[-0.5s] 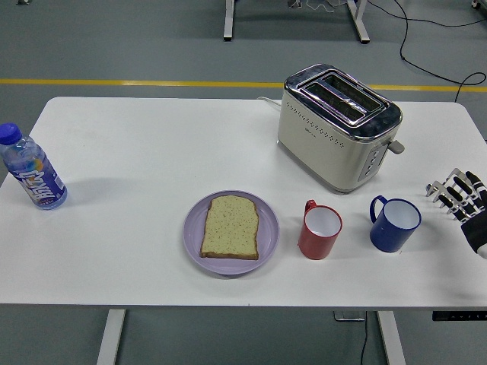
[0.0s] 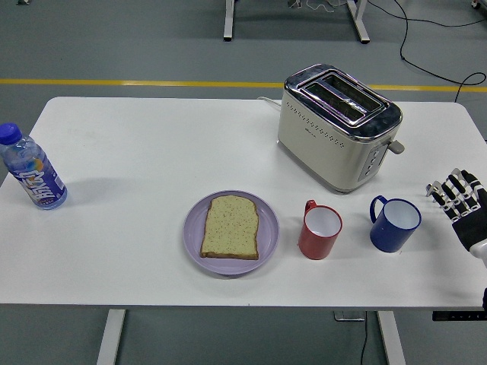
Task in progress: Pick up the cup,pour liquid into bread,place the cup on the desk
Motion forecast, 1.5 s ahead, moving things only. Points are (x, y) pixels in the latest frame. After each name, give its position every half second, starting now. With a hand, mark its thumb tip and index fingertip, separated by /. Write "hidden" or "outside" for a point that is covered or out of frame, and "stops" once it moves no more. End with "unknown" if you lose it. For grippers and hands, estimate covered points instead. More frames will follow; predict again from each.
black and white five-fingered robot hand: (446, 211)/(434, 193) (452, 210)/(442, 191) stops

